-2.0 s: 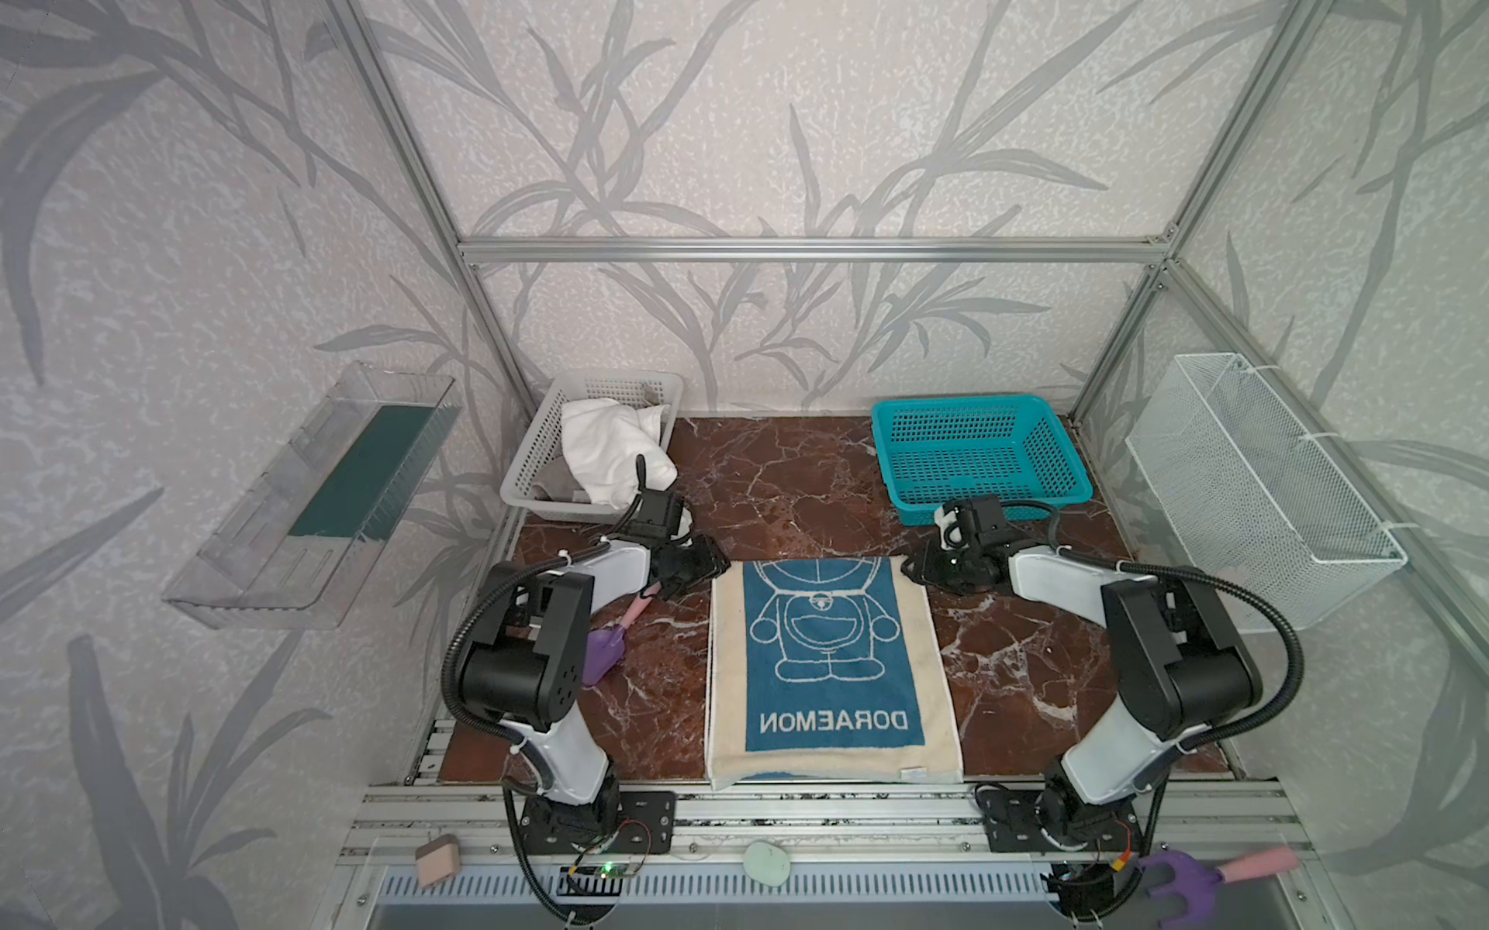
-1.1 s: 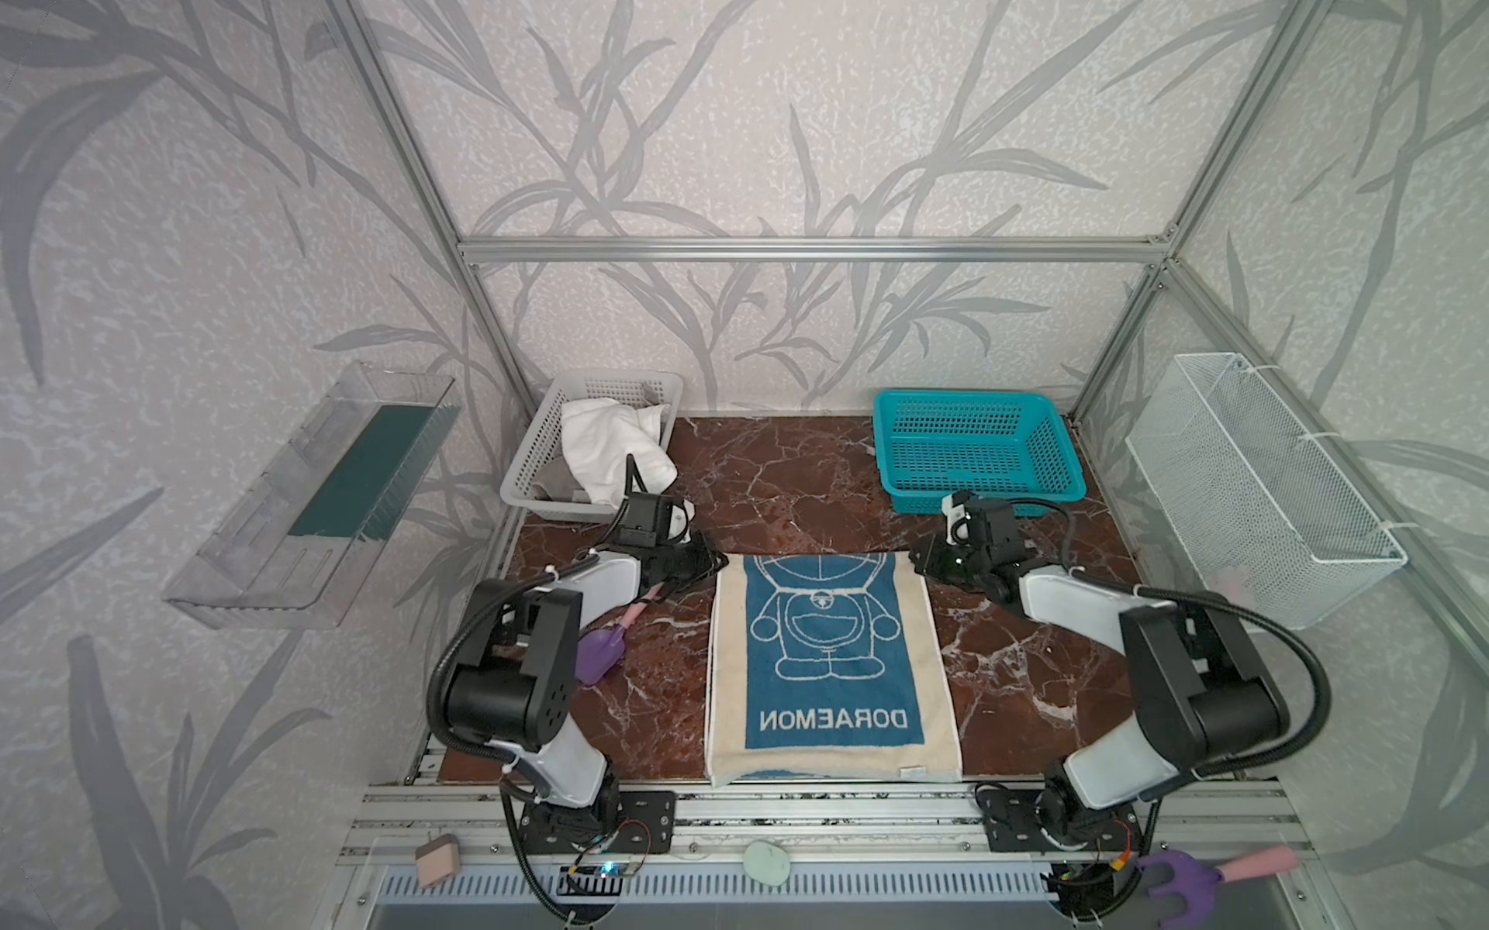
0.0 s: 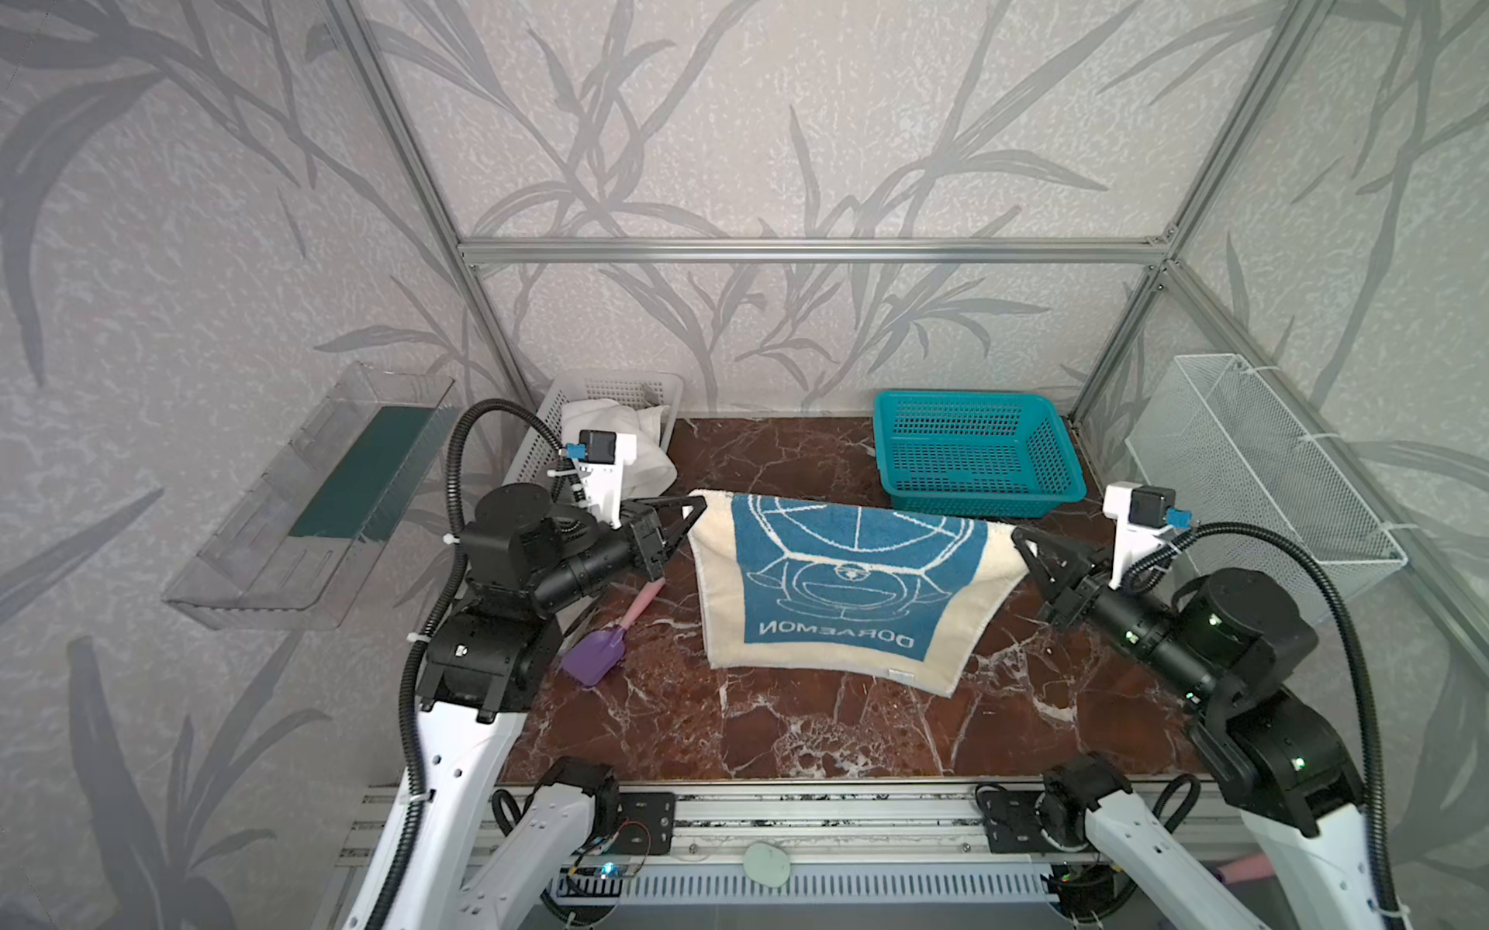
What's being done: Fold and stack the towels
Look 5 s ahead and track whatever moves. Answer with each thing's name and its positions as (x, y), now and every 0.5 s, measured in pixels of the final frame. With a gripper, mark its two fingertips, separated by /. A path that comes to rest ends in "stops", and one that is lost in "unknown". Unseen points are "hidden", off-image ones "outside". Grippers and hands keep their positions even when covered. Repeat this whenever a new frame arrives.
blue and cream Doraemon towel: (845, 584) (814, 586) (805, 579) (805, 609) (810, 621) (808, 627) stops
robot's left gripper: (702, 499)/(702, 499) (715, 482)/(715, 482) (719, 485)/(719, 485) (721, 582)/(721, 582) (719, 578)/(719, 578) (707, 602)/(707, 602) (679, 622)/(696, 615) (694, 606)/(710, 602) (696, 663)/(713, 659) (746, 601)/(763, 600) (838, 629)/(853, 628)
robot's right gripper: (1015, 528)/(1016, 527) (942, 510)/(943, 510) (899, 507)/(900, 507) (910, 562)/(911, 562) (919, 568)/(920, 568) (915, 638)/(916, 638) (911, 641)/(930, 645) (905, 630)/(929, 632) (899, 679)/(904, 679) (925, 618)/(958, 630) (903, 620)/(930, 638)

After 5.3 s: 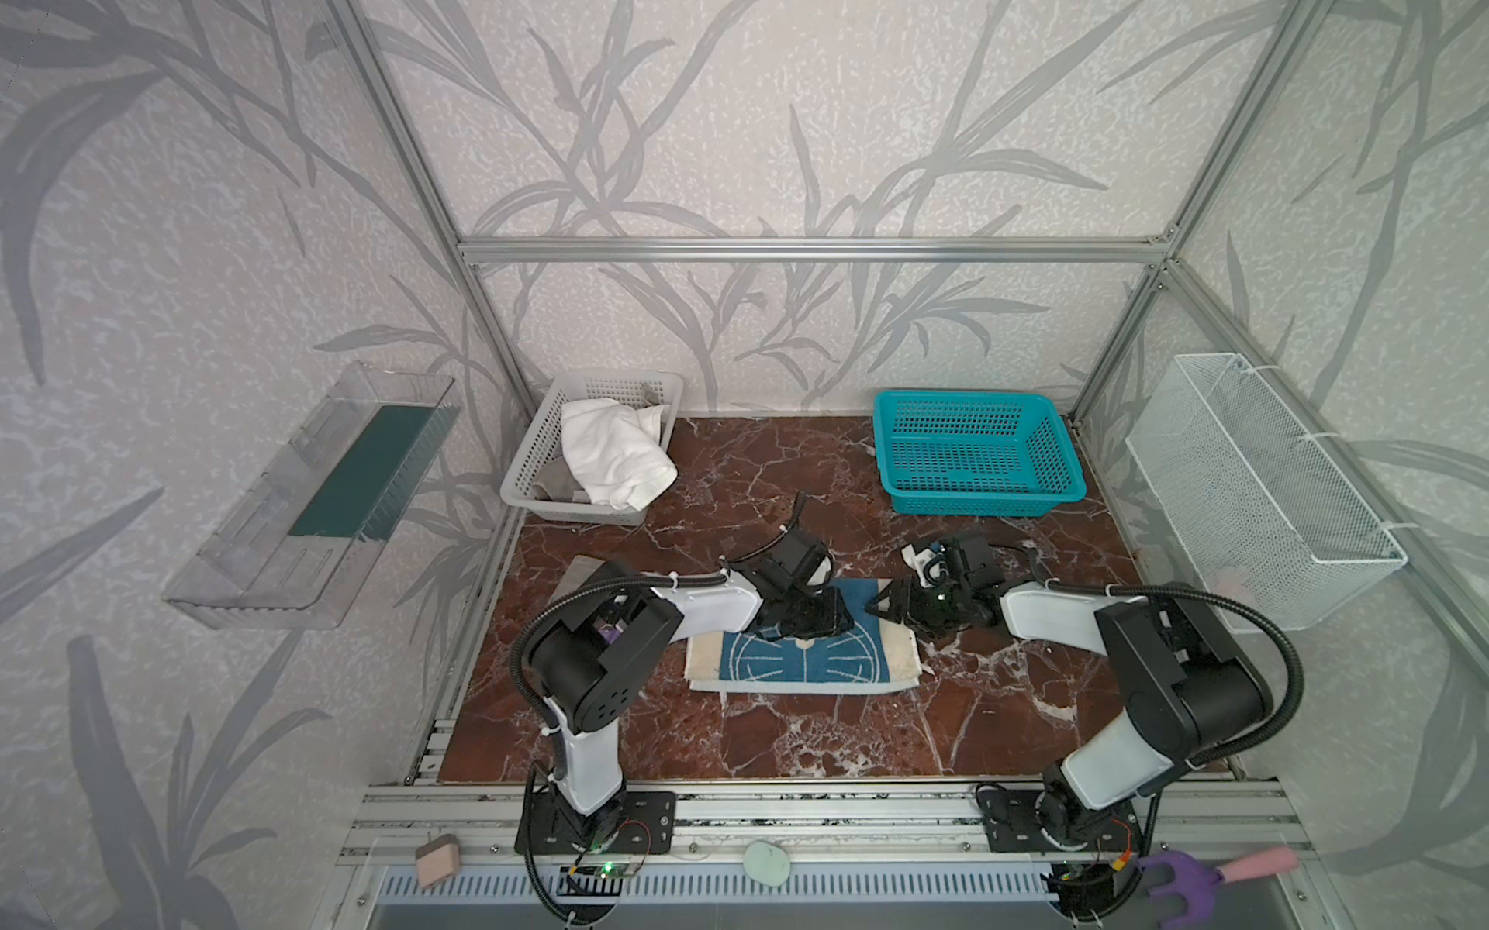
blue and cream Doraemon towel: (805, 637) (801, 607) (812, 543) (831, 493) (868, 451) (786, 511) (805, 498) (821, 495) (861, 478) (871, 500) (881, 518)
teal plastic basket: (977, 451) (977, 451) (977, 451) (978, 452) (982, 456) (877, 509) (898, 507) stops
robot's left gripper: (837, 628)/(852, 626) (790, 610)/(805, 606) (761, 601)/(775, 597) (765, 601)/(779, 596) (768, 598)/(782, 594) (745, 594)/(760, 589) (700, 576)/(718, 571) (696, 582)/(714, 576) (696, 582)/(714, 576) (700, 596)/(718, 590) (703, 602)/(720, 595)
robot's right gripper: (867, 612)/(886, 624) (862, 593)/(865, 593) (836, 514)/(839, 514) (895, 390)/(897, 391) (901, 473)/(903, 473) (821, 505)/(824, 504) (845, 457)/(847, 457) (850, 444)/(853, 443) (910, 416)/(913, 415) (901, 467)/(903, 467) (916, 480)/(918, 479)

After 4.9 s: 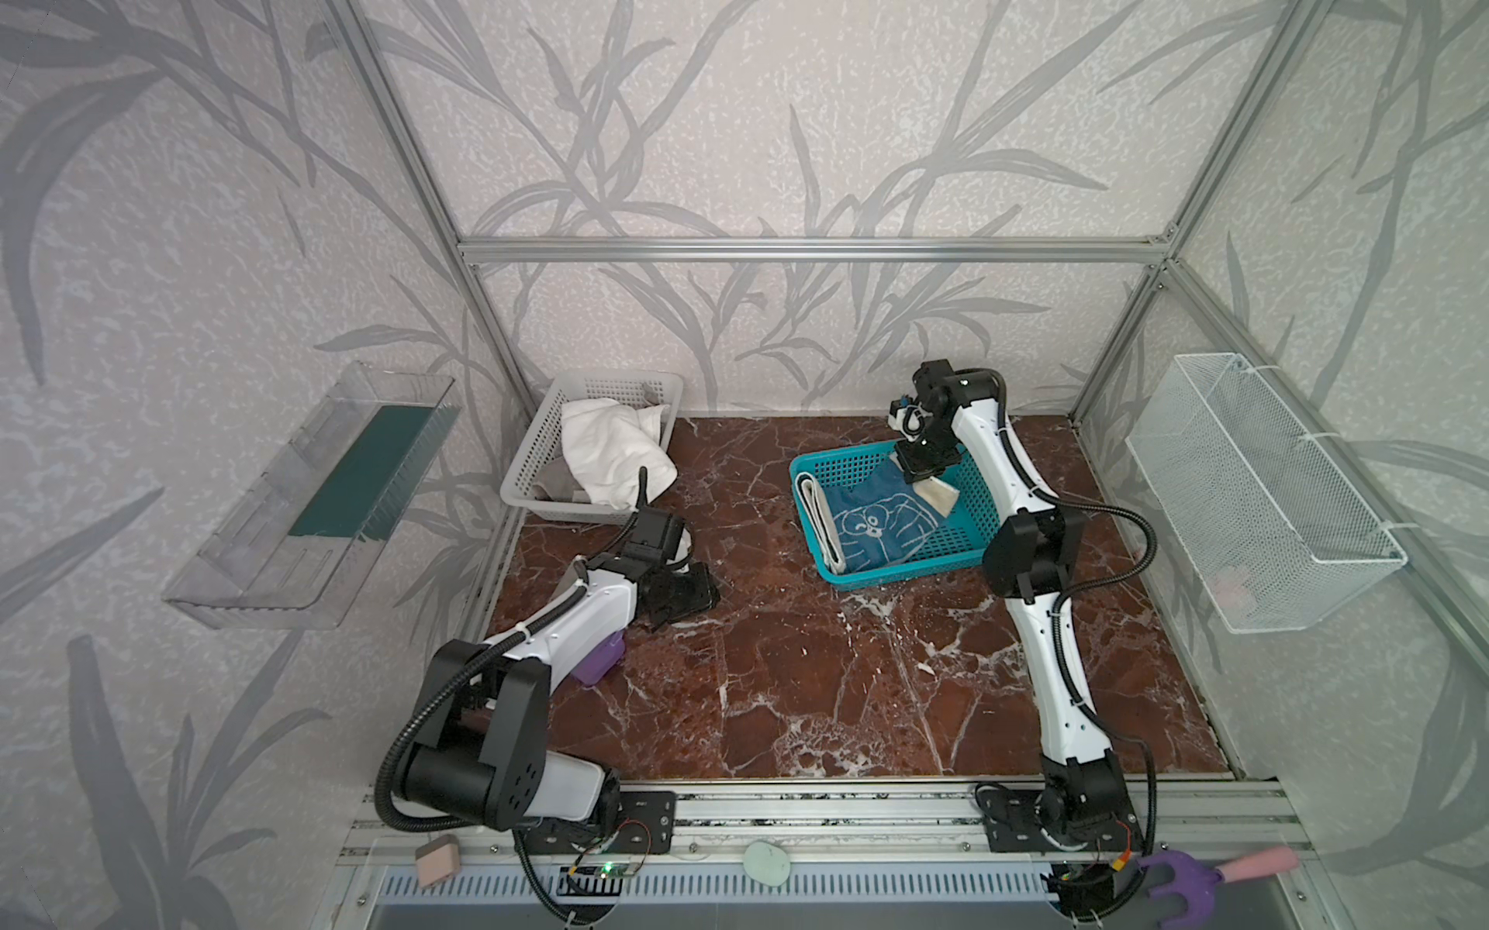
blue and cream Doraemon towel: (877, 518) (889, 518) (895, 518) (896, 518) (920, 508) (941, 496) stops
teal plastic basket: (903, 507) (903, 507) (903, 507) (903, 507) (929, 489) (955, 482) stops
white towel: (614, 451) (614, 451) (614, 451) (614, 451) (614, 451) (616, 460) (617, 460) (690, 400) (782, 497) (770, 596) (770, 599)
robot's left gripper: (702, 604)/(719, 597) (704, 603)/(721, 596) (704, 604)/(721, 598) (713, 590)/(730, 584) (668, 459)/(694, 455) (624, 449)/(656, 442) (646, 447)/(646, 447) (686, 309)/(686, 309) (757, 350)/(757, 350) (669, 526)/(696, 516) (715, 621)/(737, 616)
robot's right gripper: (907, 480)/(909, 479) (933, 480)/(936, 480) (930, 471)/(966, 462) (936, 474)/(952, 470) (961, 499)/(974, 497) (953, 486)/(979, 484) (917, 450)/(944, 446) (919, 442)/(947, 441) (927, 467)/(954, 467) (823, 579)/(847, 570) (817, 640)/(836, 631)

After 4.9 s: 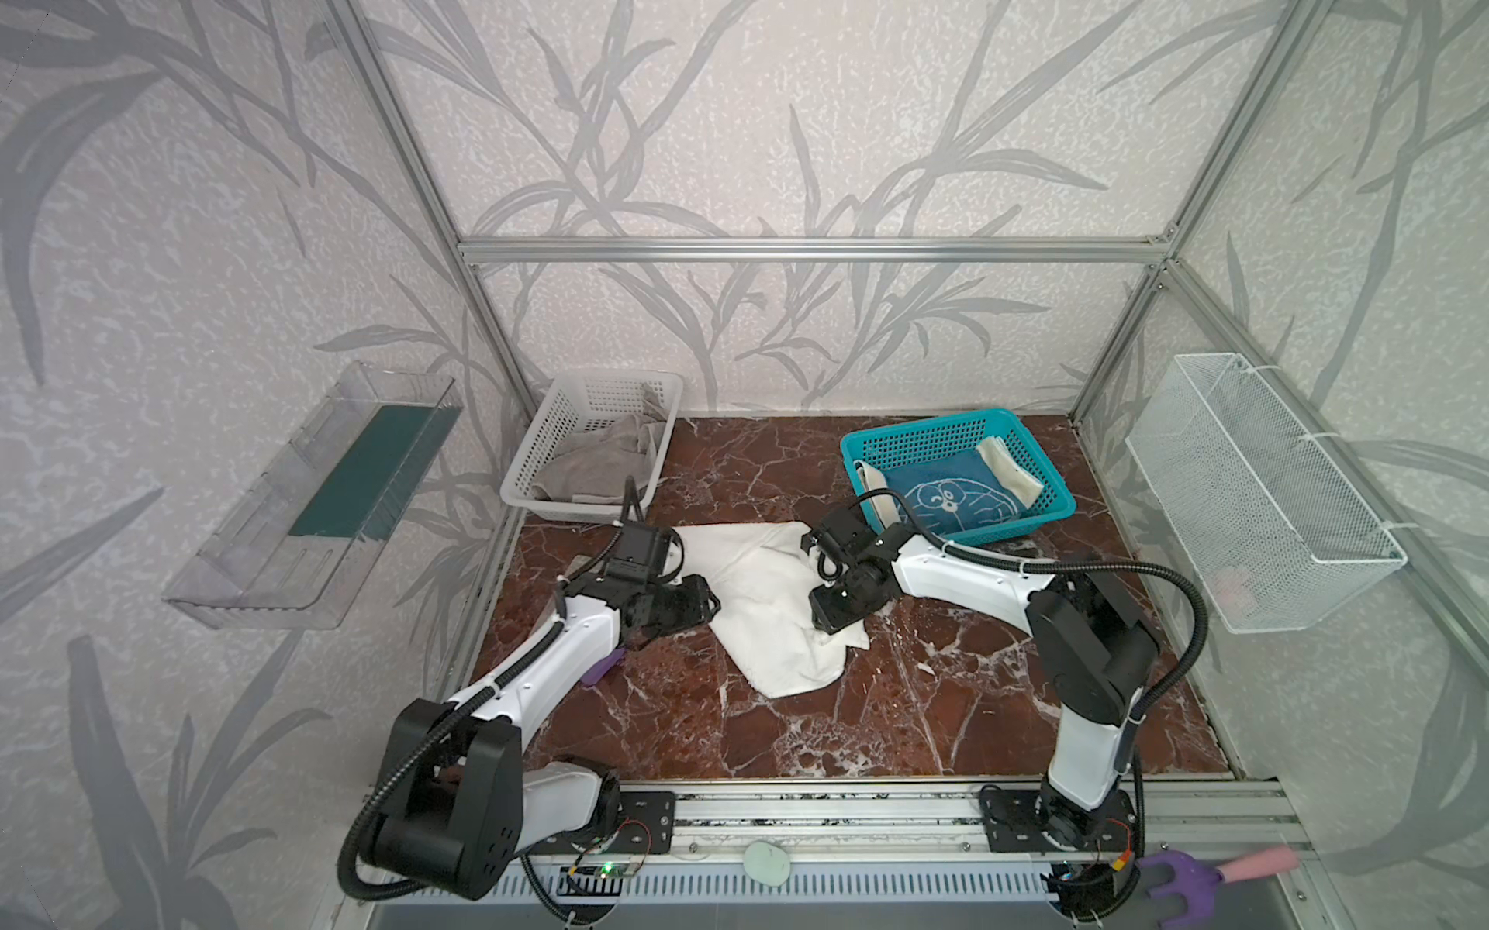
white towel: (770, 598) (766, 611) (763, 618) (763, 618) (763, 618) (765, 617) (766, 616) (772, 608) (794, 568) (817, 528) (805, 444)
robot's left gripper: (699, 613)/(721, 606) (727, 618)/(748, 612) (780, 647)/(806, 650) (762, 671)/(790, 674) (748, 653)/(778, 656) (665, 585)/(700, 572) (679, 589)/(700, 575) (691, 591)/(706, 580) (690, 560)/(690, 560) (652, 447)/(652, 447) (575, 337)/(575, 337)
robot's right gripper: (814, 626)/(834, 617) (785, 685)/(803, 674) (837, 591)/(866, 581) (816, 600)/(842, 593) (820, 608)/(837, 604) (827, 584)/(829, 584) (834, 575)/(835, 574) (834, 581)/(836, 580) (837, 575)/(838, 574) (884, 463)/(886, 462) (1047, 332)/(1049, 330)

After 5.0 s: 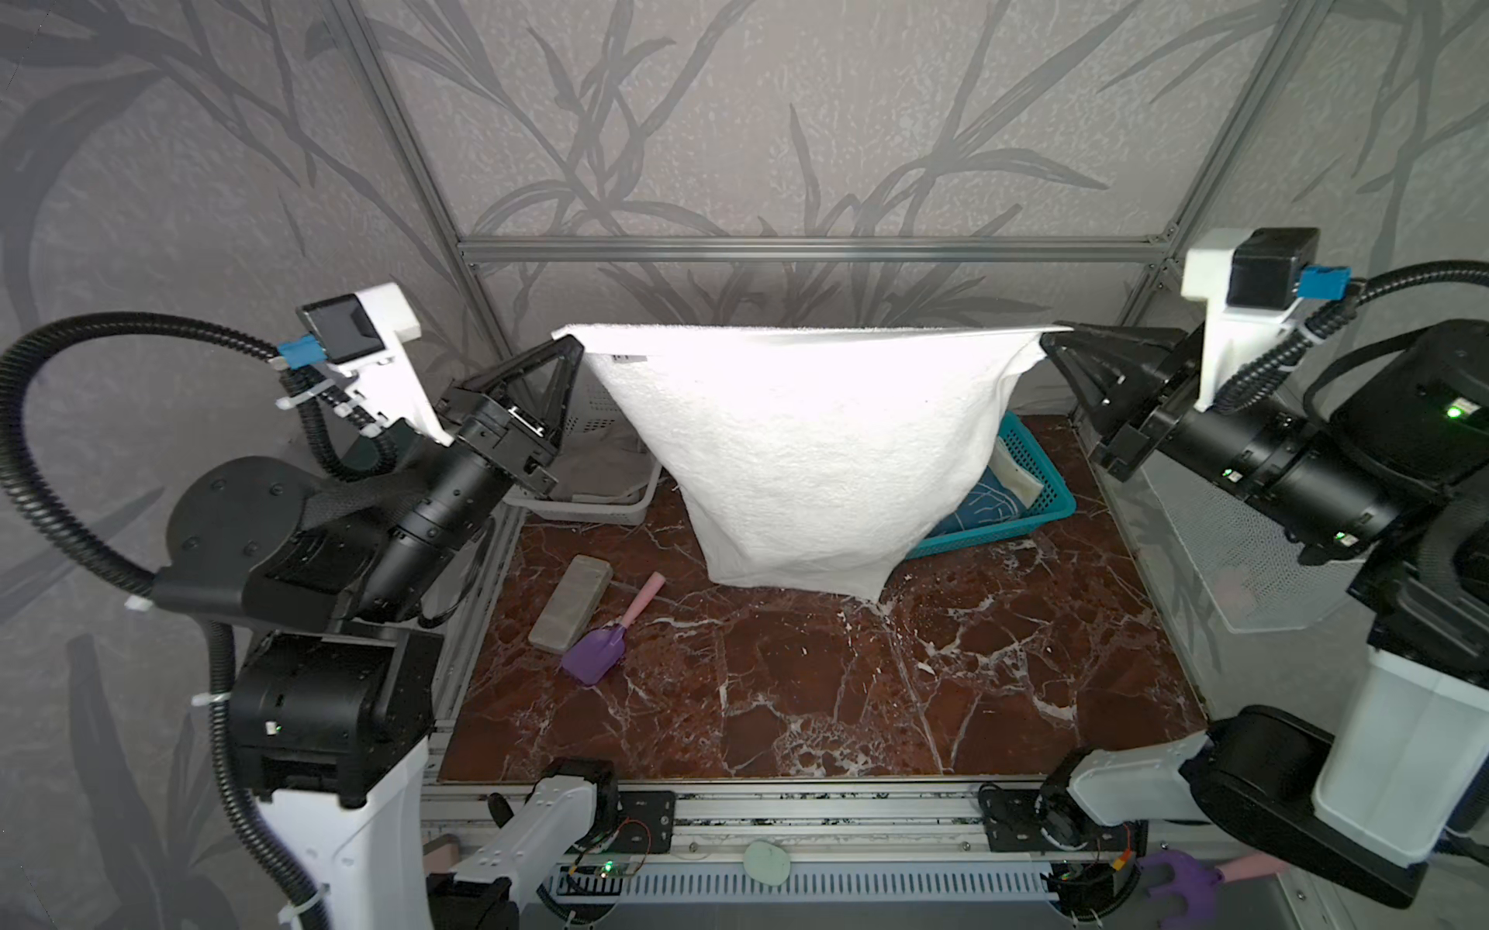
blue and cream Doraemon towel: (947, 493) (947, 493) (952, 492) (966, 488) (979, 486) (989, 484) (999, 482) stops
teal plastic basket: (956, 481) (956, 481) (961, 480) (974, 477) (986, 474) (997, 472) (1008, 470) stops
white towel: (805, 444) (793, 485) (786, 530) (785, 582) (785, 614) (789, 568) (794, 523) (790, 440) (798, 430) (813, 499) (807, 531)
robot's left gripper: (575, 337)/(575, 337) (544, 259)/(544, 259) (659, 370)/(659, 370) (706, 500)/(706, 500) (718, 469)/(718, 469) (718, 387)/(718, 387) (701, 382)/(701, 382) (654, 299)/(654, 299) (576, 264)/(576, 264) (657, 291)/(657, 291) (696, 350)/(696, 350)
robot's right gripper: (1047, 332)/(1049, 330) (1062, 319)/(1065, 317) (911, 356)/(913, 354) (822, 513)/(824, 512) (870, 454)/(872, 454) (888, 397)/(890, 397) (891, 360)/(893, 359) (943, 299)/(946, 297) (1074, 268)/(1078, 266) (964, 250)/(967, 248) (895, 353)/(897, 352)

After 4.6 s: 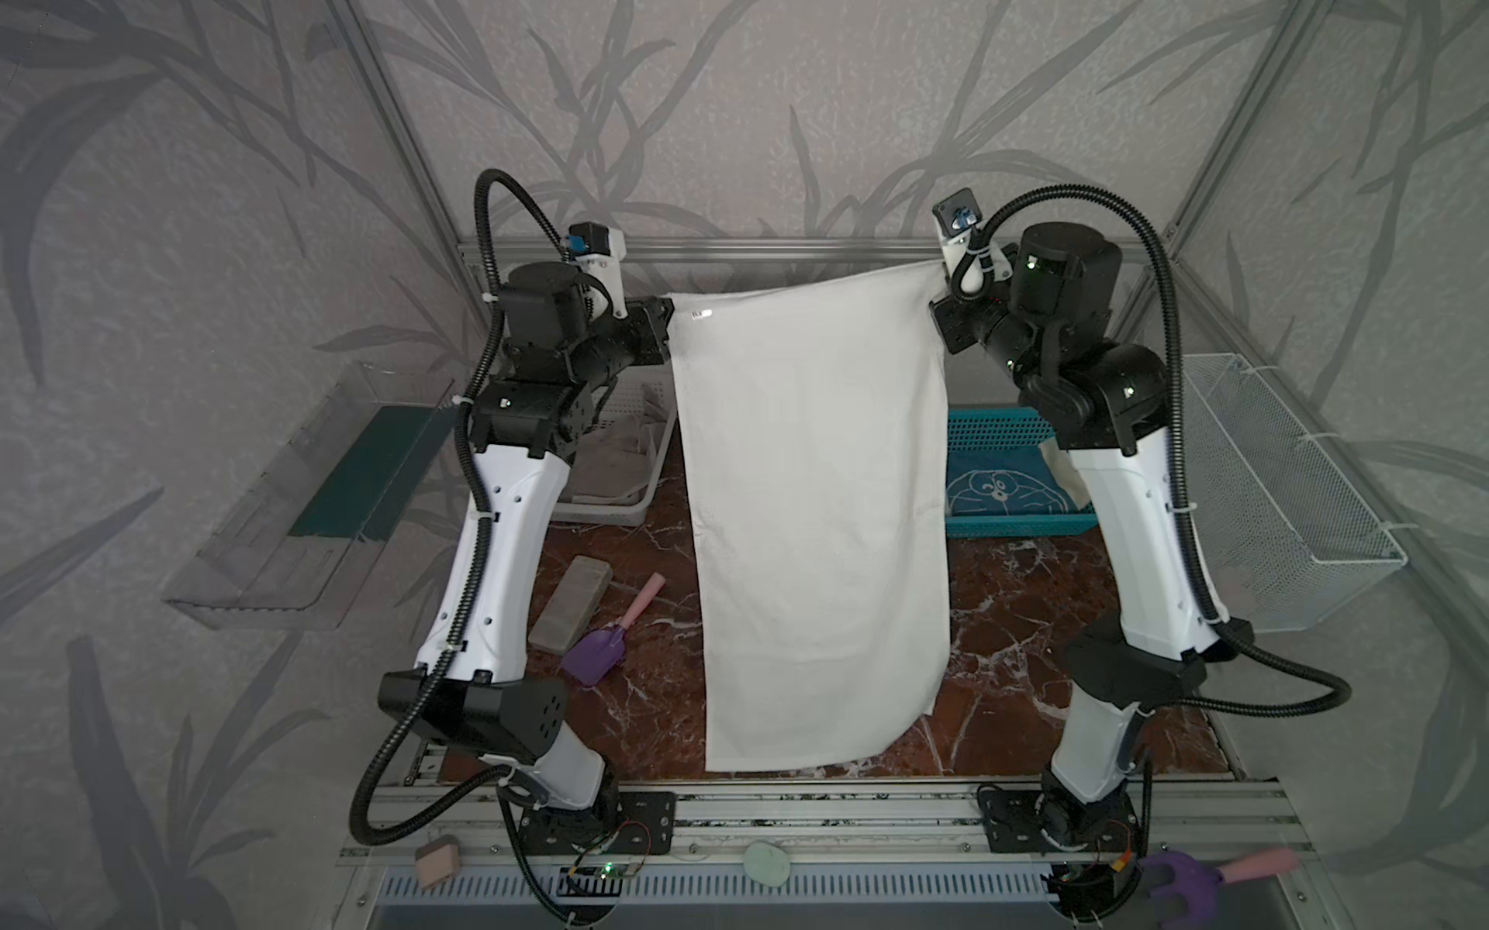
white towel: (817, 516) (805, 535) (793, 553) (796, 574) (798, 583) (798, 591) (799, 593) (802, 580) (801, 571) (803, 582) (803, 591)
robot's left gripper: (668, 302)/(668, 302) (701, 367)/(701, 367) (697, 424)/(697, 424) (704, 540)/(704, 540) (706, 542)/(706, 542) (699, 566)/(699, 566) (708, 620)/(708, 620) (705, 541)/(705, 541) (677, 434)/(677, 434) (684, 518)/(684, 518) (696, 625)/(696, 625)
robot's right gripper: (951, 264)/(953, 263) (886, 373)/(887, 372) (876, 422)/(878, 421) (888, 534)/(890, 534) (896, 522)/(898, 522) (916, 568)/(917, 567) (905, 619)/(907, 619) (909, 545)/(911, 544) (906, 428)/(908, 427) (917, 477)/(918, 476) (917, 591)/(918, 590)

